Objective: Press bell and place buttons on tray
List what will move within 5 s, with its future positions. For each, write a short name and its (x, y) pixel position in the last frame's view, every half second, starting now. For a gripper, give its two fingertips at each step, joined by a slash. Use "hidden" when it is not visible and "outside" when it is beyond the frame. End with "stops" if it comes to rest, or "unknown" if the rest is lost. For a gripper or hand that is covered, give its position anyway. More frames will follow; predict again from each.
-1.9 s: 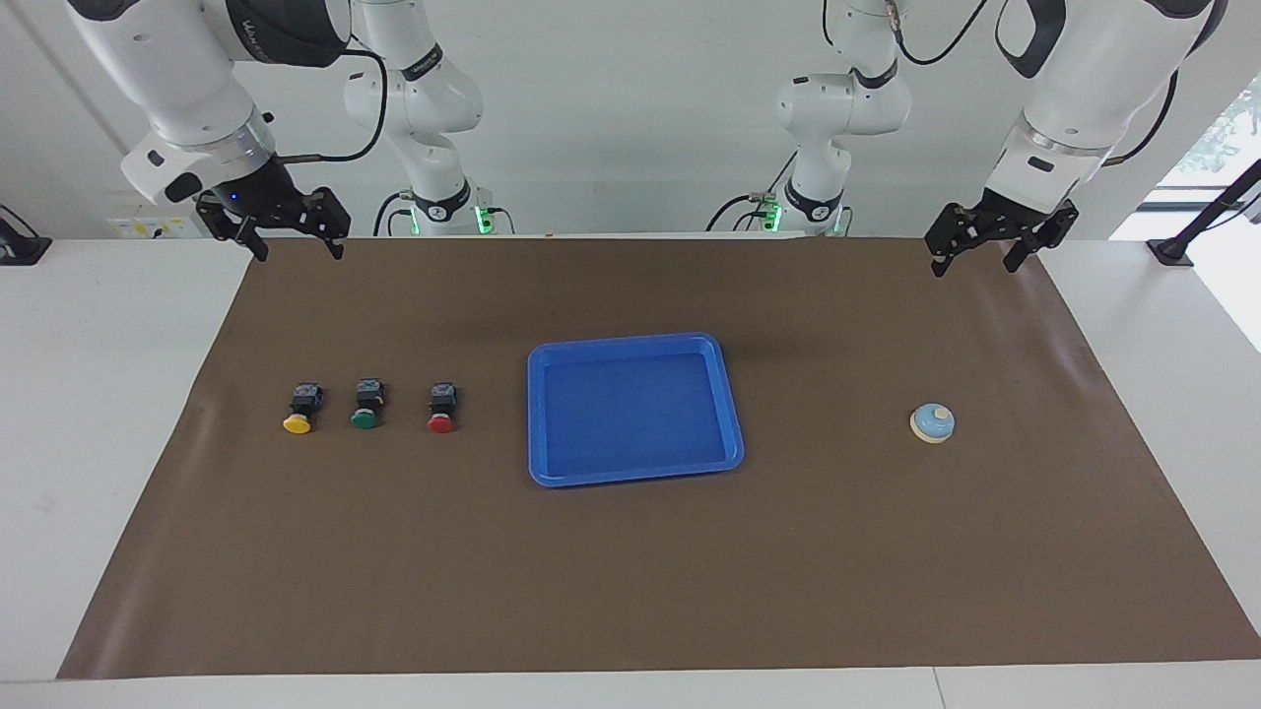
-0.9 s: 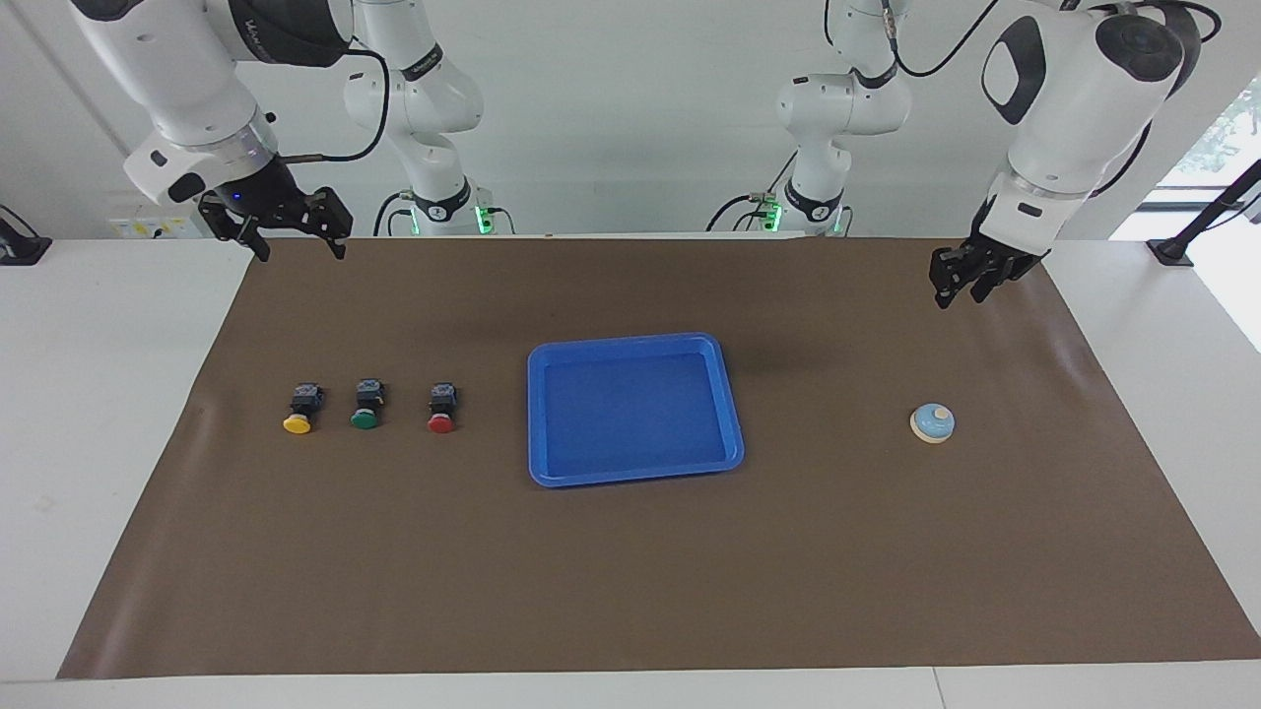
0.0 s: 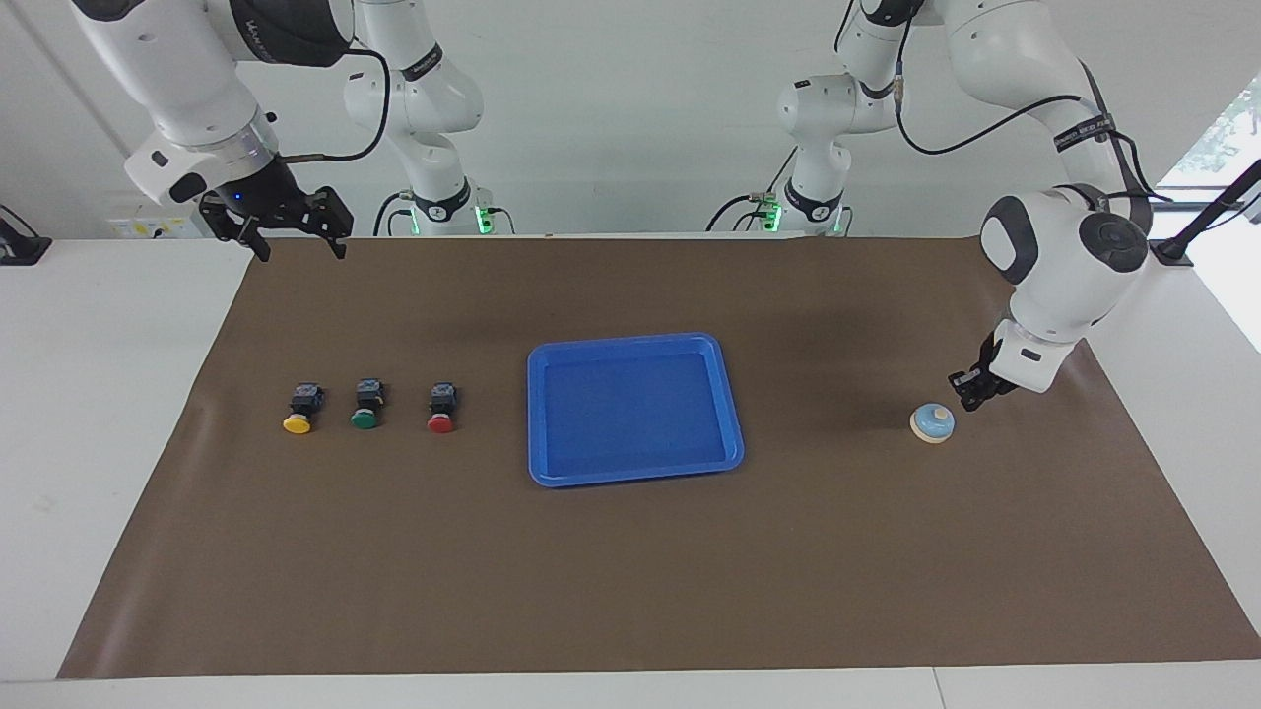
robot's left gripper: (971, 402)/(972, 402) (957, 412)/(957, 412) (941, 412)/(941, 411) (944, 396)/(946, 396) (939, 310)/(988, 302) (917, 272)/(980, 266) (924, 265)/(987, 260) stops
robot's right gripper: (267, 254)/(338, 252) (269, 254)/(339, 252) (269, 254)/(339, 252) (266, 258)/(337, 256) (237, 309)/(302, 312) (249, 368)/(306, 372) (269, 379)/(322, 383) (273, 384)/(327, 387) (272, 384)/(324, 385) (280, 386)/(318, 387) (283, 393)/(320, 394)

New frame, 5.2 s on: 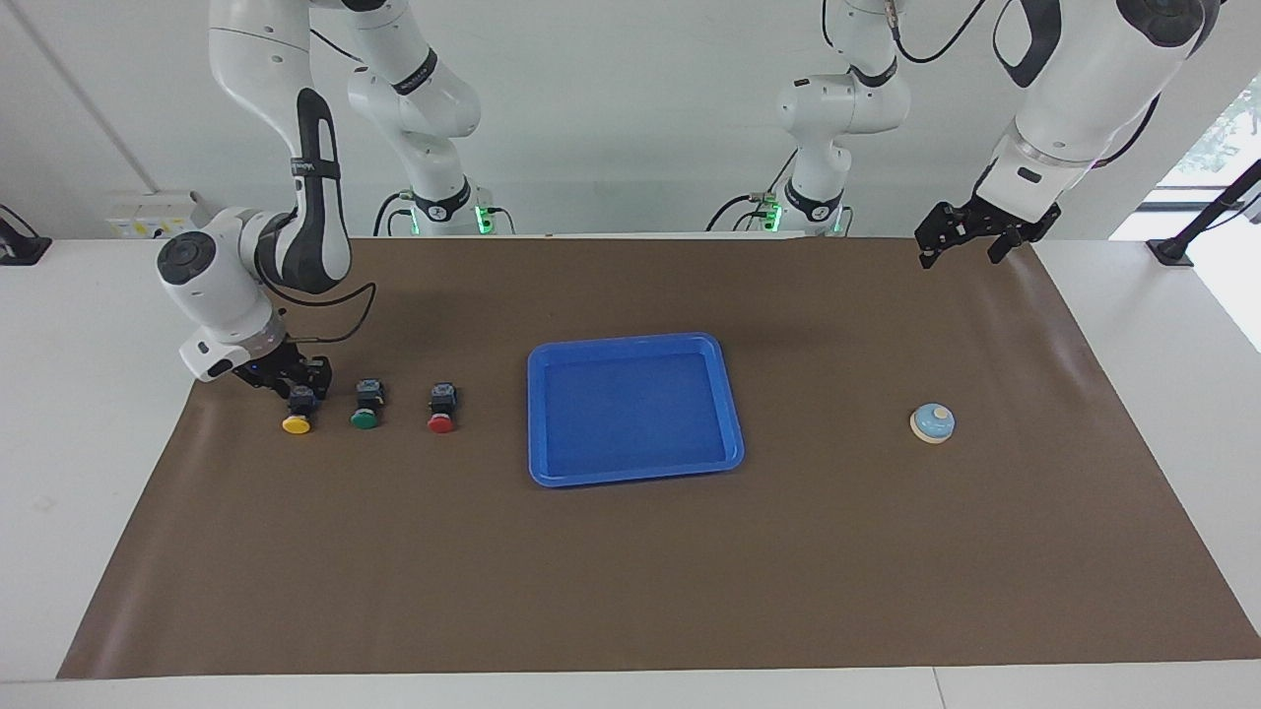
yellow push button: (302, 408) (309, 405) (402, 396) (504, 390) (554, 396) (571, 402) stops
robot's right gripper: (285, 394)/(319, 395) (293, 394)/(316, 394) (384, 383)/(409, 381) (501, 366)/(526, 365) (538, 384)/(561, 385) (561, 388)/(584, 390) (565, 387)/(590, 389) (535, 375)/(589, 379) (402, 381)/(459, 387) (357, 384)/(411, 391) (330, 385)/(385, 388)

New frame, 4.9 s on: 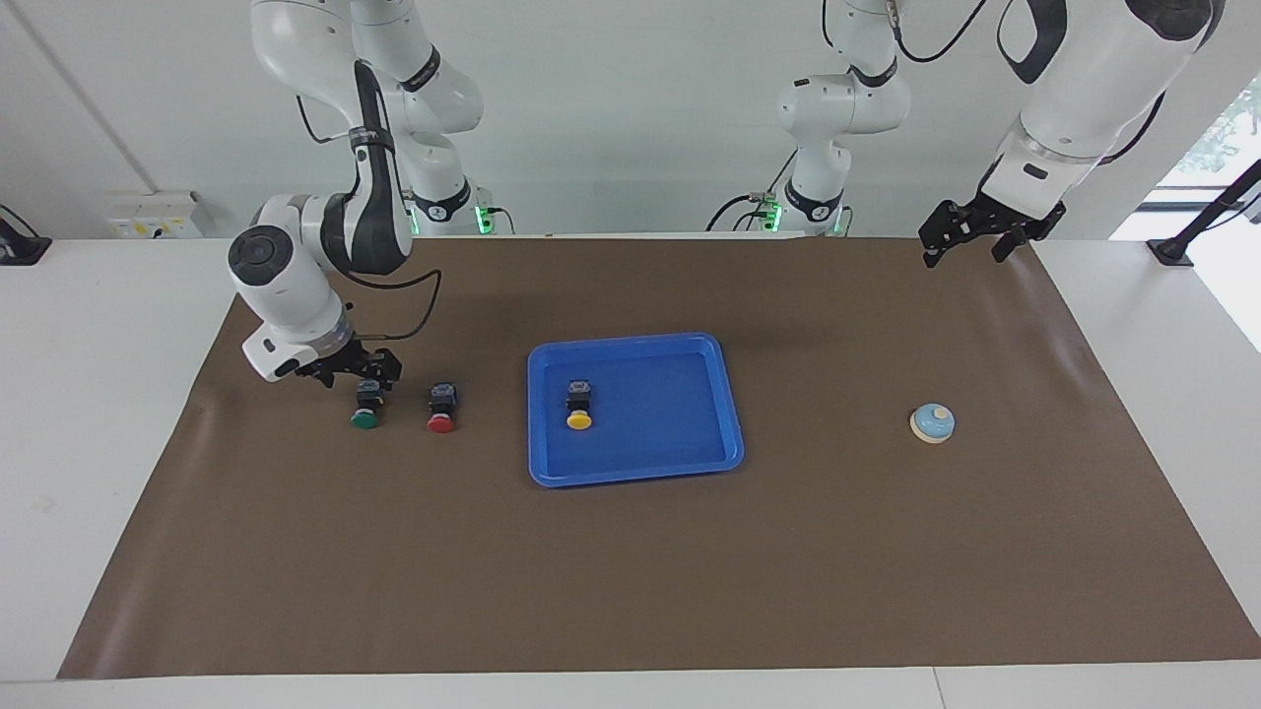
green push button: (366, 404) (366, 404) (366, 404) (365, 404) (371, 403) (440, 394) (562, 382) (626, 390) stops
robot's right gripper: (331, 383)/(386, 387) (335, 388)/(388, 390) (335, 395)/(388, 397) (339, 398)/(389, 400) (358, 401)/(380, 402) (428, 394)/(452, 393) (569, 373)/(593, 371) (619, 392)/(642, 390) stops

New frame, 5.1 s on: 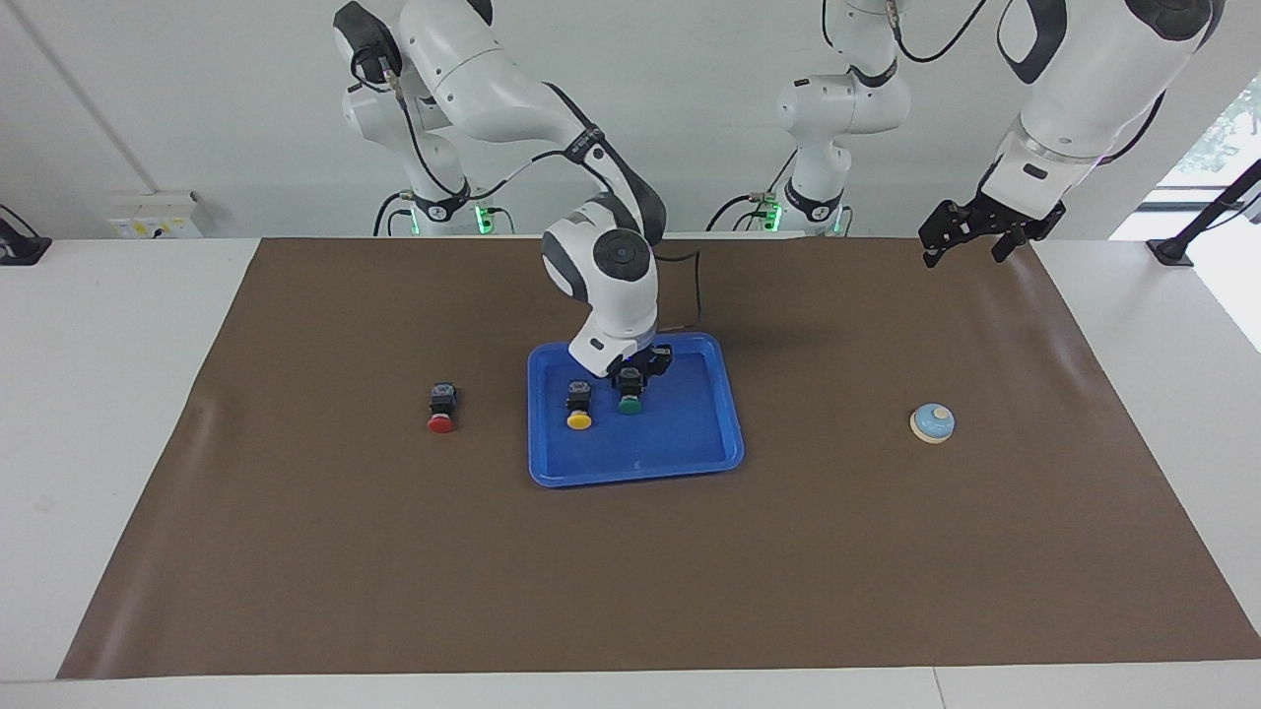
red push button: (441, 408) (441, 408) (441, 408) (441, 408) (441, 408) (441, 408) (441, 408) (441, 408) (442, 408) (476, 405) (555, 394)
robot's right gripper: (615, 385)/(644, 383) (581, 381)/(634, 380) (432, 381)/(493, 378) (406, 391)/(462, 393) (413, 383)/(465, 387) (416, 389)/(467, 394) (424, 397)/(474, 401) (422, 398)/(474, 398) (430, 400)/(468, 399) (440, 401)/(463, 401) (545, 384)/(570, 382)

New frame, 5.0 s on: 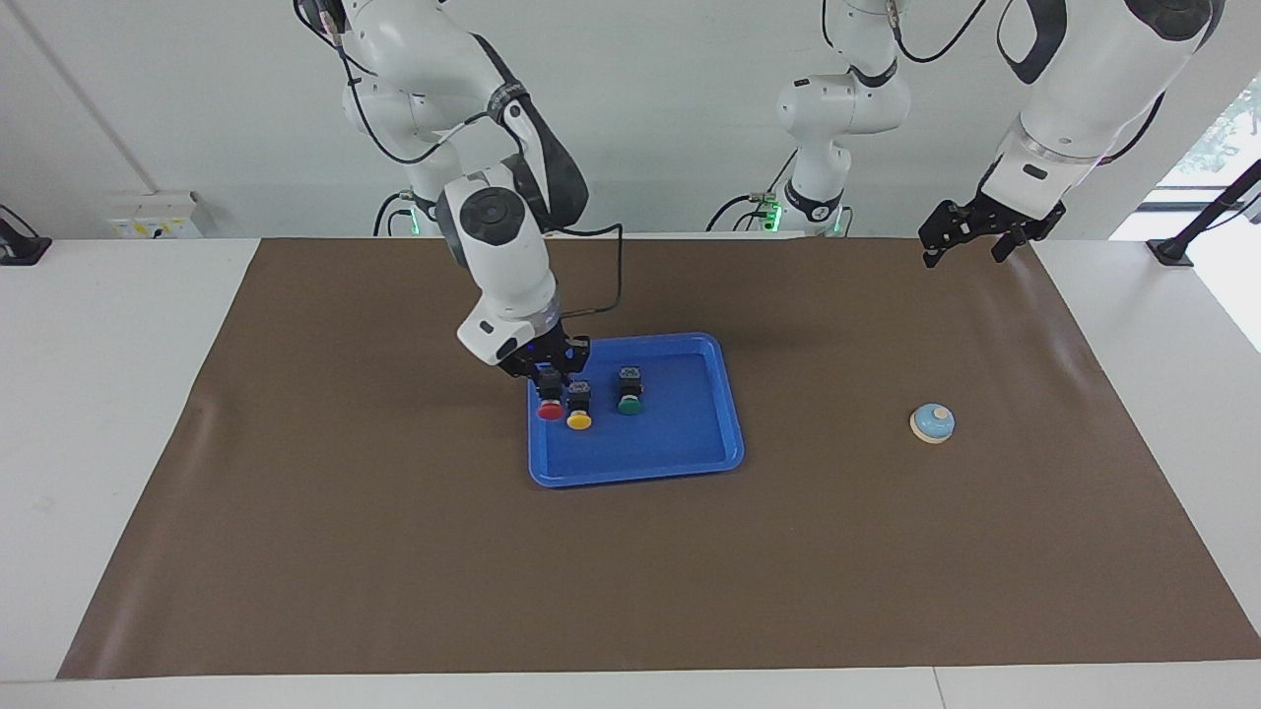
red push button: (550, 394) (649, 399) (684, 386) stops
robot's right gripper: (539, 385)/(564, 383) (636, 392)/(660, 390) (671, 380)/(694, 379) (671, 383)/(694, 383) (664, 380)/(702, 379) (581, 371)/(641, 375) (387, 363)/(454, 369) (298, 331)/(366, 340) (282, 277)/(351, 284) (267, 268)/(337, 277) (265, 273)/(336, 281)

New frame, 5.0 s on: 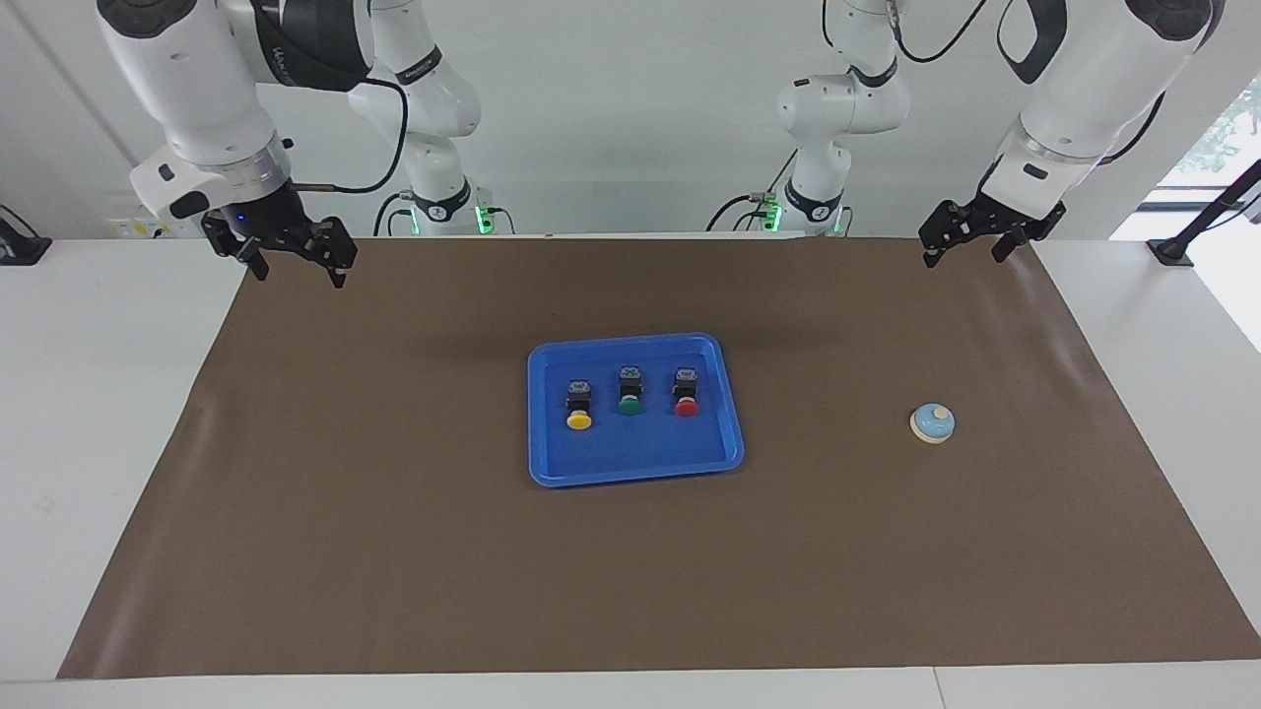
robot's left gripper: (935, 259)/(998, 253) (935, 259)/(998, 253) (935, 259)/(998, 253) (936, 259)/(999, 253) (932, 268)/(994, 262) (958, 317)/(996, 313) (978, 374)/(979, 374) (972, 408)/(973, 408) (954, 413)/(954, 413) stops

